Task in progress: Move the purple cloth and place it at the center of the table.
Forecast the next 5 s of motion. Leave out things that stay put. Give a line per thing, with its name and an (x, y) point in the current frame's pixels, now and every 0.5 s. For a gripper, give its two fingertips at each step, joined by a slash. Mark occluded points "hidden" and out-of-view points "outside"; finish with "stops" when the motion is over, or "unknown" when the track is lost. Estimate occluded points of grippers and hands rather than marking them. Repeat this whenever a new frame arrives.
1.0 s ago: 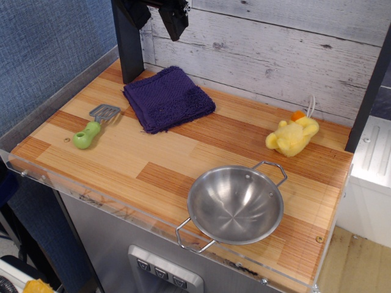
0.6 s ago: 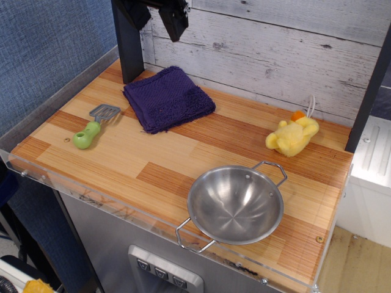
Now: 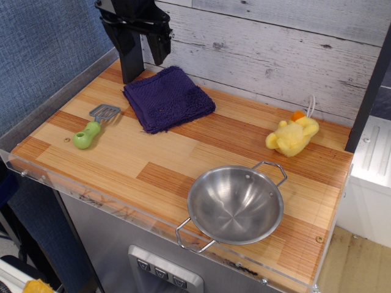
purple cloth: (168, 100) (168, 100) (168, 100) (169, 100) (169, 101) (180, 121) (189, 145) (180, 160) (172, 176) stops
steel two-handled pan: (235, 205) (235, 205) (235, 205) (235, 205) (235, 205) (235, 205) (235, 205) (243, 210) (250, 215) (252, 215) (254, 216)
black robot gripper: (125, 56)/(158, 65) (131, 74)/(164, 84) (147, 94)/(179, 104) (151, 97)/(183, 106) (152, 98)/(183, 108) (164, 116)/(195, 130) (171, 138)/(202, 157) (162, 153)/(193, 175) (154, 168)/(184, 193) (150, 142)/(183, 166) (148, 95)/(186, 117)

